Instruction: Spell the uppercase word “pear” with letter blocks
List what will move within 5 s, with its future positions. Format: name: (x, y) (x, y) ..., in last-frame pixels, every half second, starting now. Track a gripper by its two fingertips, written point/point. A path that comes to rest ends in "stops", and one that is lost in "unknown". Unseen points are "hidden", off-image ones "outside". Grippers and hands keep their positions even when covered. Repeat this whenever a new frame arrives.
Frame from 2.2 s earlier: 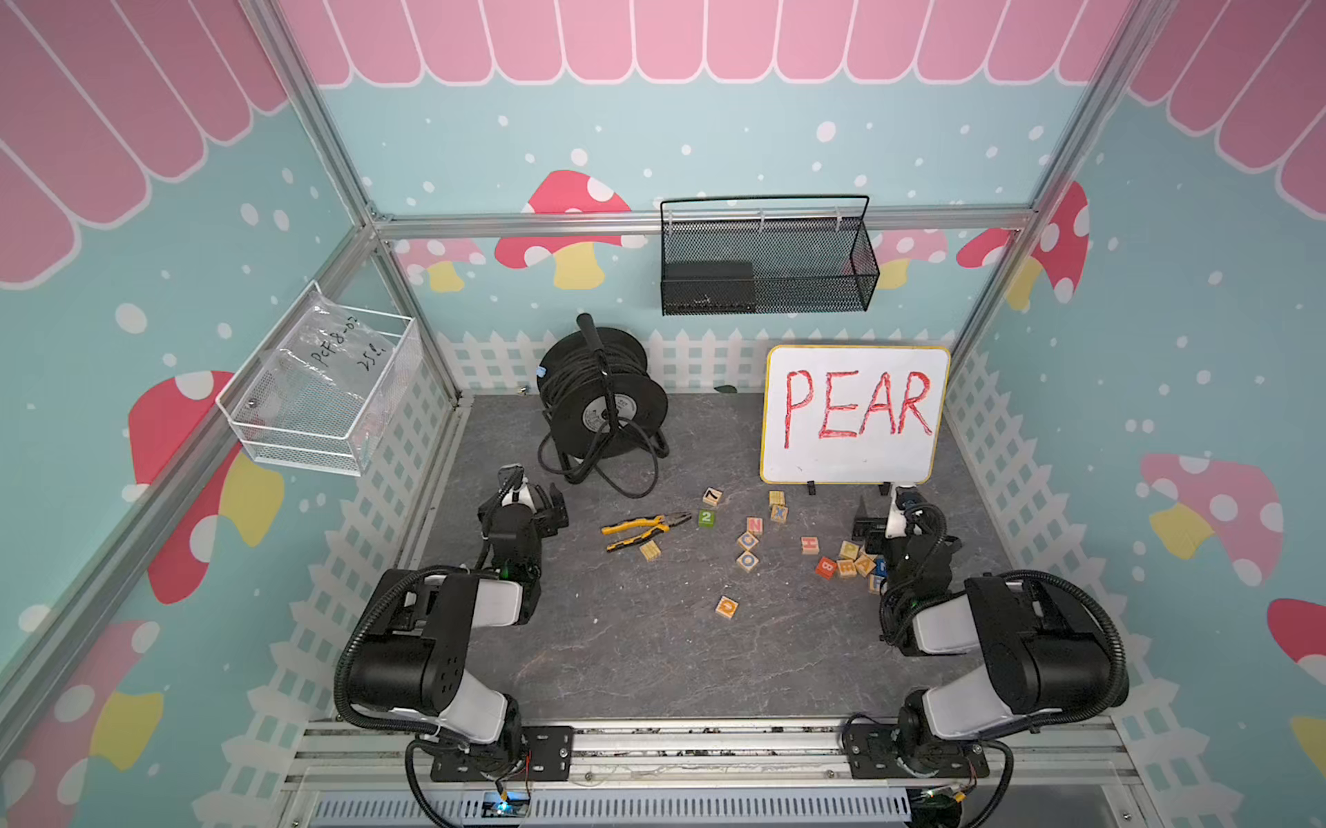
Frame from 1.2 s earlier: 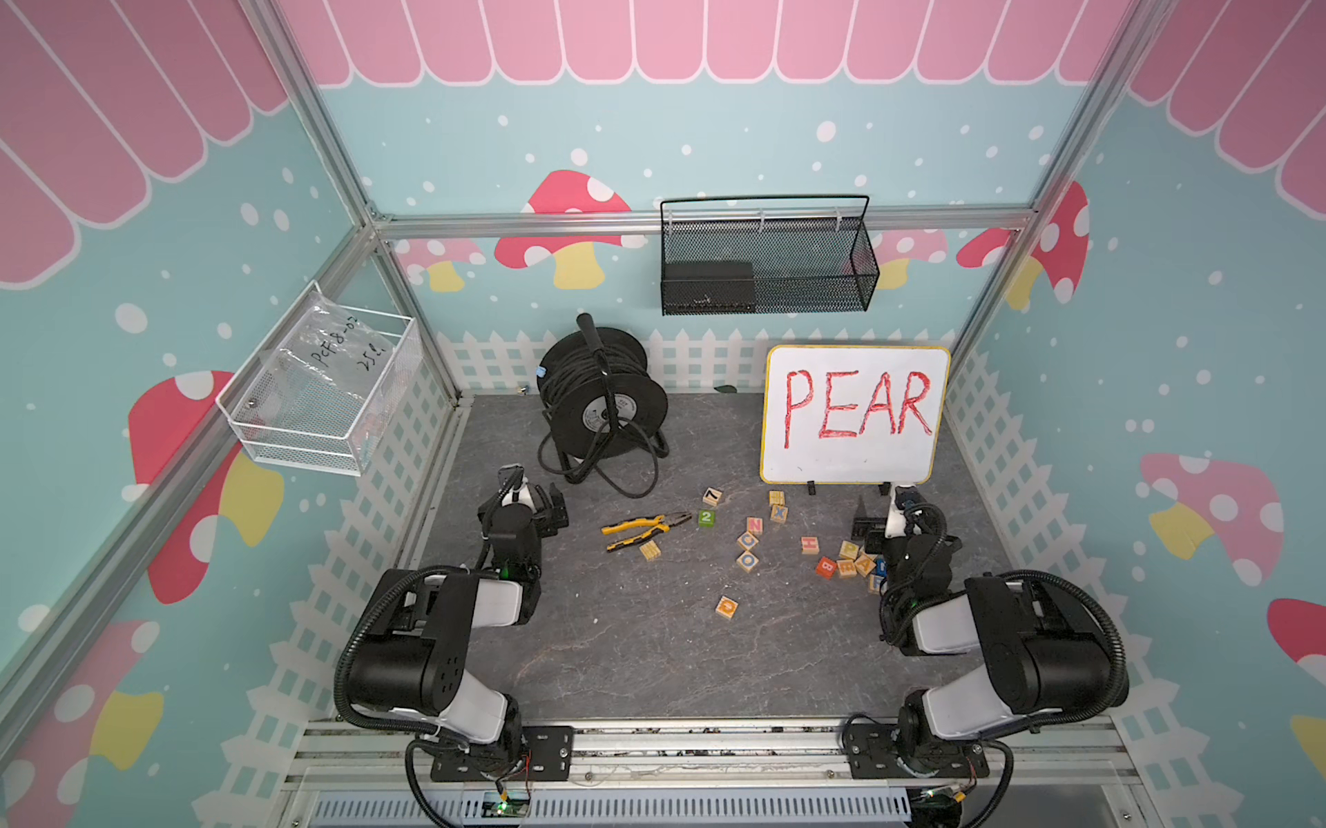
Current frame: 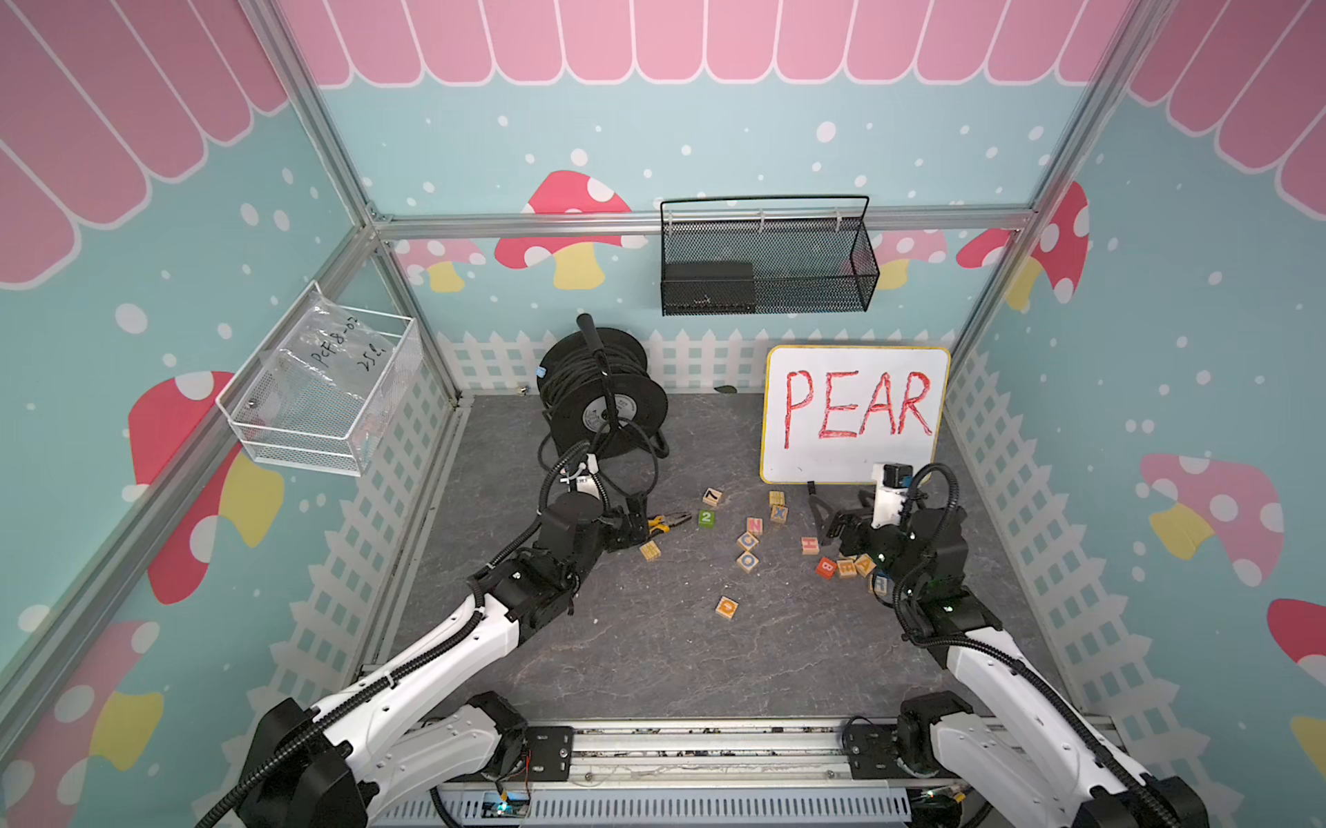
robot's left gripper: (594, 500)/(645, 495) (657, 573)/(705, 566) (675, 580)/(721, 577) (668, 551)/(722, 555) (707, 557)/(761, 573) (778, 538)/(830, 561) (814, 541)/(861, 567) (826, 536)/(866, 557) (822, 537)/(857, 556) stops
robot's right gripper: (813, 497)/(858, 493) (765, 550)/(799, 549) (755, 572)/(779, 567) (776, 538)/(819, 547) (833, 532)/(889, 550) (885, 518)/(942, 544) (933, 514)/(990, 552) (959, 516)/(1015, 561) stops

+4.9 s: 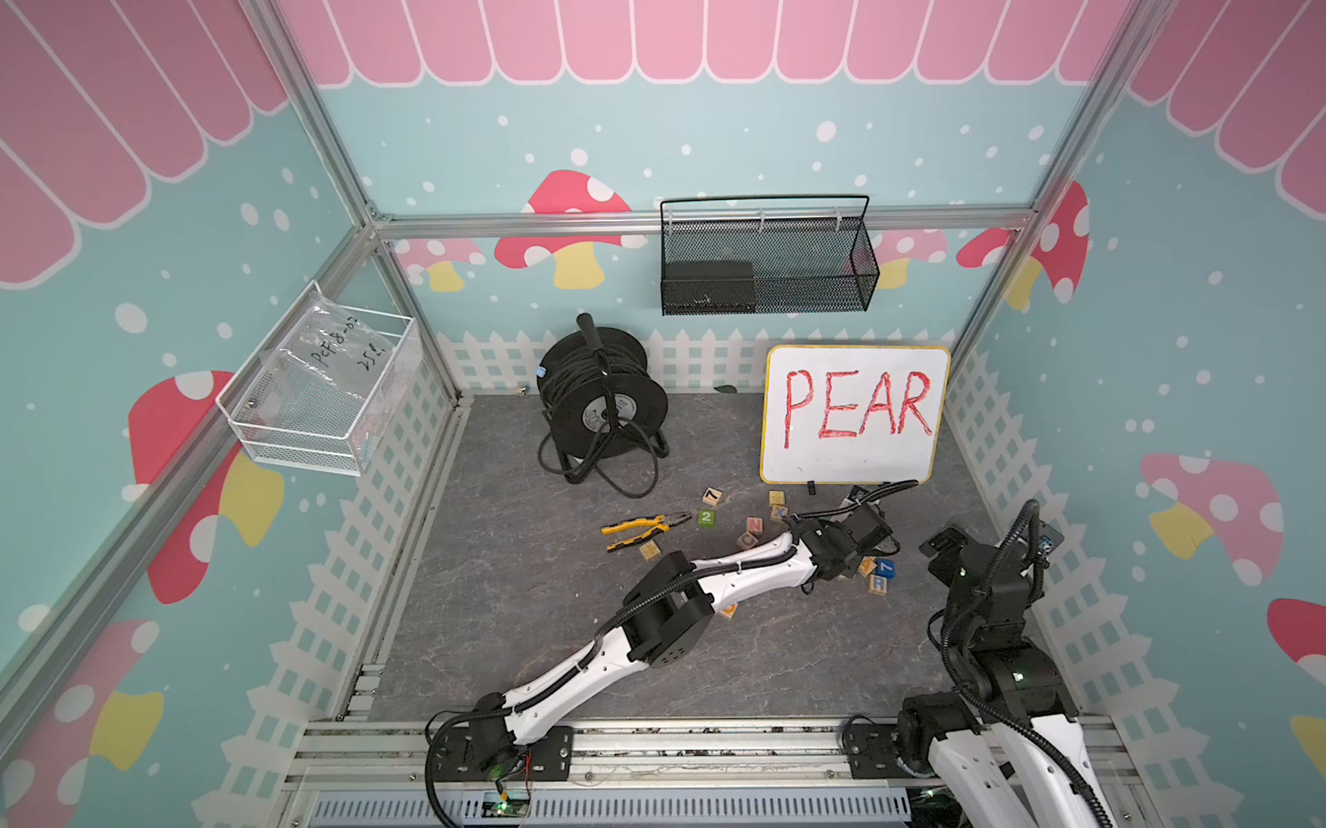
robot's left gripper: (823, 534)/(850, 548) (824, 530)/(854, 546) (806, 518)/(836, 530) (813, 512)/(837, 520) (819, 513)/(841, 521) (819, 518)/(838, 525) (819, 522)/(834, 528) (823, 524)/(832, 527) (806, 521)/(813, 523) (728, 561)/(733, 560) (668, 611)/(672, 608)
robot's right gripper: (955, 520)/(1010, 563) (954, 519)/(1010, 562) (953, 519)/(1009, 562) (952, 519)/(1007, 562) (953, 519)/(1008, 562) (952, 519)/(1007, 562) (951, 519)/(1007, 562) (951, 519)/(1006, 562) (951, 519)/(1006, 562) (920, 507)/(971, 538) (889, 498)/(937, 521)

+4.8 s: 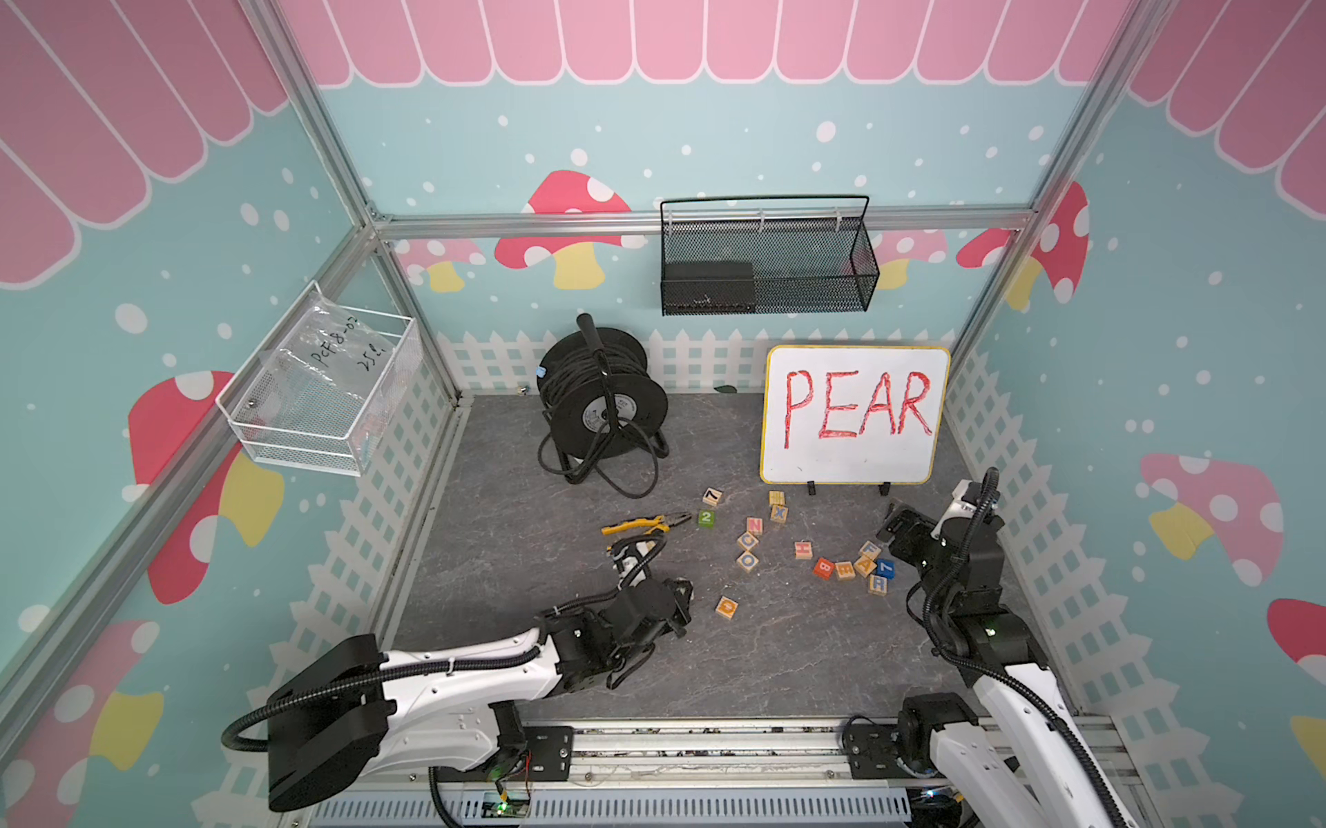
robot's left gripper: (685, 590)/(689, 587) (666, 624)/(670, 620) (665, 631)/(672, 622) (646, 639)/(662, 621) (654, 630)/(682, 614) (651, 636)/(678, 624) (660, 633)/(673, 629) (670, 639)/(684, 639) (676, 640)/(689, 641) (675, 641)/(693, 642) (661, 637)/(695, 639)
robot's right gripper: (893, 500)/(942, 525) (888, 497)/(936, 520) (888, 497)/(936, 520) (889, 497)/(937, 520) (882, 494)/(932, 513) (803, 517)/(840, 501) (792, 524)/(826, 501) (795, 523)/(832, 502) (797, 520)/(837, 503) stops

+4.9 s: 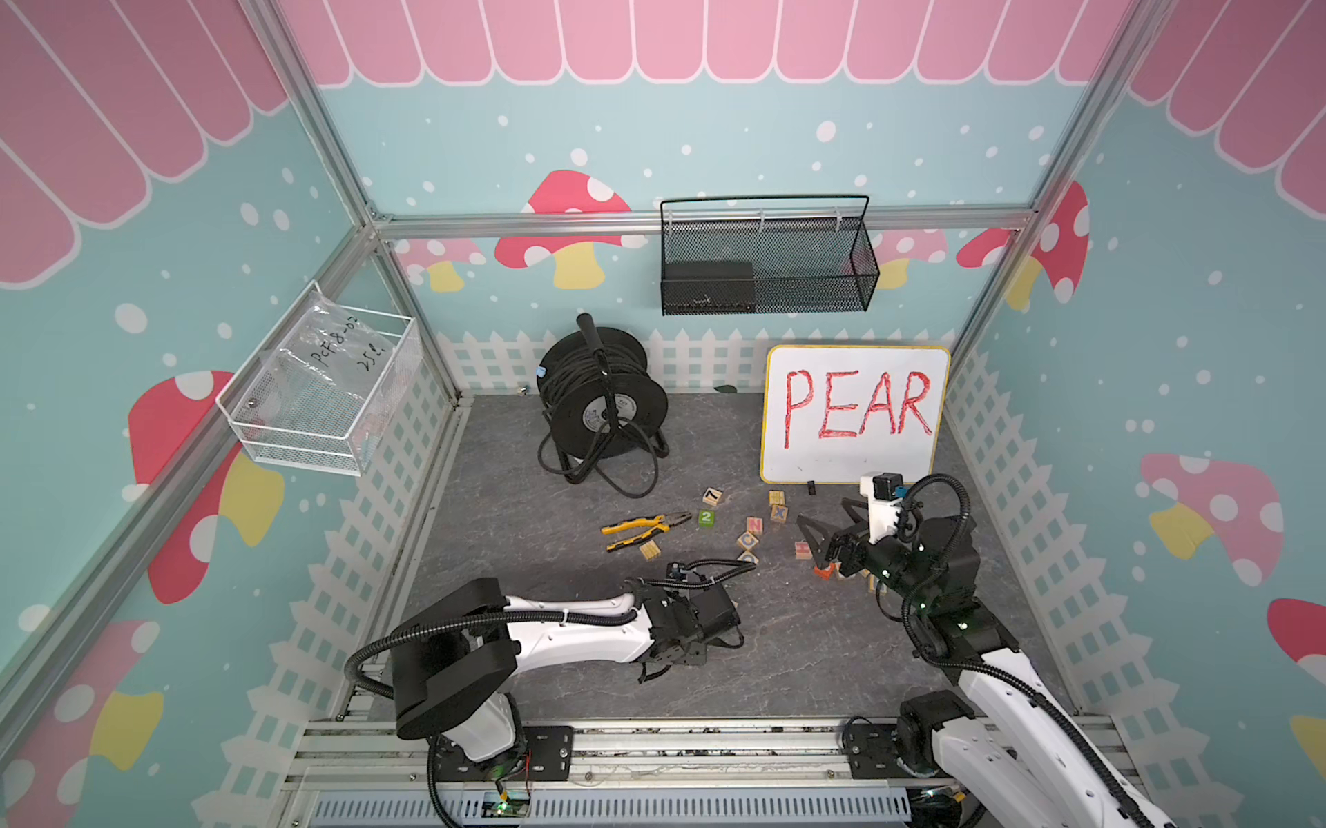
robot's left gripper: (665, 643)/(694, 644) (659, 602)/(701, 607) (704, 572)/(744, 591) (804, 554)/(836, 585) (844, 559)/(864, 593) (848, 558)/(864, 585) (846, 562)/(859, 584) (847, 565)/(855, 579) (845, 566)/(854, 581) (841, 571)/(849, 583) (790, 563)/(804, 571)
robot's right gripper: (800, 518)/(841, 502) (823, 503)/(873, 500) (881, 494)/(941, 513) (931, 497)/(995, 528) (965, 504)/(1032, 545) (954, 504)/(1022, 539) (949, 496)/(1019, 527) (951, 496)/(1021, 527) (951, 498)/(1021, 529) (953, 497)/(1023, 529) (933, 495)/(1002, 518)

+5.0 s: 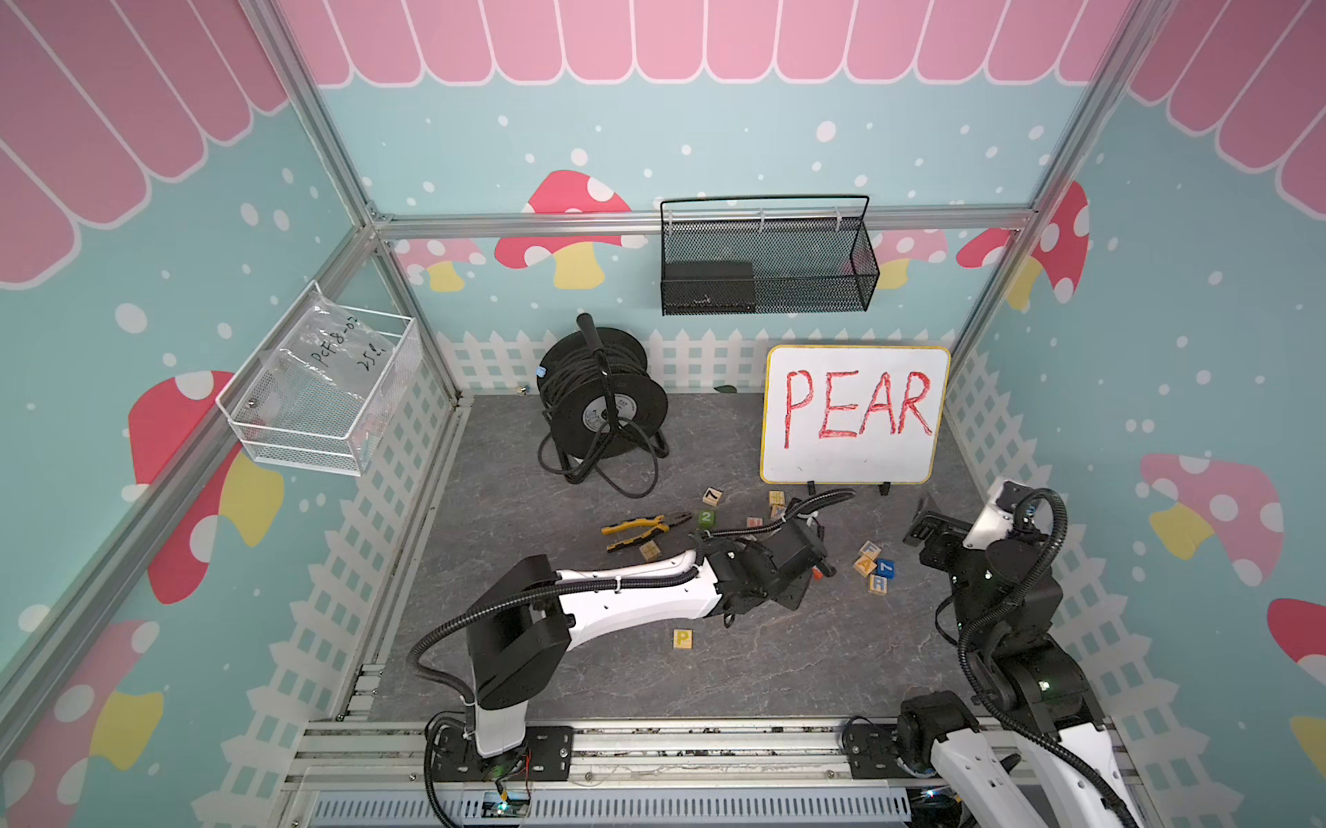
robot's left gripper: (784, 565)/(797, 572) (729, 609)/(744, 612) (705, 630)/(719, 629) (704, 632)/(719, 631) (703, 630)/(717, 631) (701, 633)/(716, 634) (699, 635)/(713, 636) (697, 635)/(714, 636) (698, 634)/(718, 636) (695, 632)/(721, 635) (713, 592)/(749, 603)
robot's right gripper: (924, 494)/(992, 514) (842, 502)/(895, 494) (836, 506)/(887, 495) (836, 505)/(887, 495) (819, 511)/(865, 496) (811, 516)/(854, 502) (813, 516)/(857, 503) (814, 515)/(859, 502) (814, 515)/(859, 502) (814, 514)/(859, 502) (832, 505)/(884, 501)

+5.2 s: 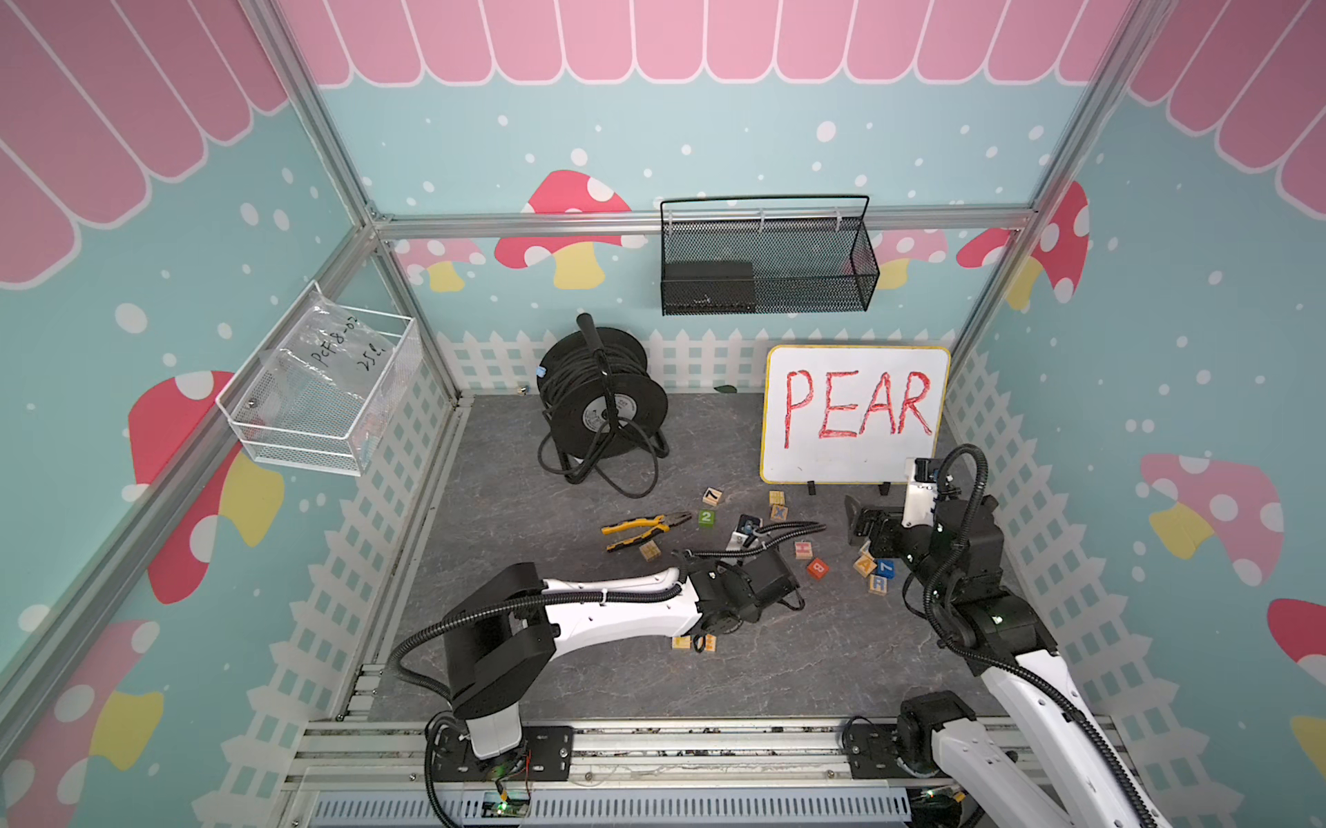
robot's left gripper: (718, 573)/(753, 586) (784, 551)/(815, 572) (839, 545)/(867, 567) (857, 550)/(880, 569) (855, 553)/(876, 569) (857, 559)/(874, 571) (857, 560)/(869, 569) (833, 548)/(847, 555) (757, 574)/(771, 579) (736, 615)/(750, 617) (726, 635)/(741, 638)
robot's right gripper: (849, 498)/(905, 499) (901, 489)/(967, 506) (952, 490)/(1023, 521) (974, 496)/(1047, 532) (971, 499)/(1045, 534) (970, 499)/(1044, 533) (970, 499)/(1044, 533) (908, 490)/(976, 504) (859, 483)/(916, 482) (845, 495)/(899, 490) (844, 496)/(898, 490)

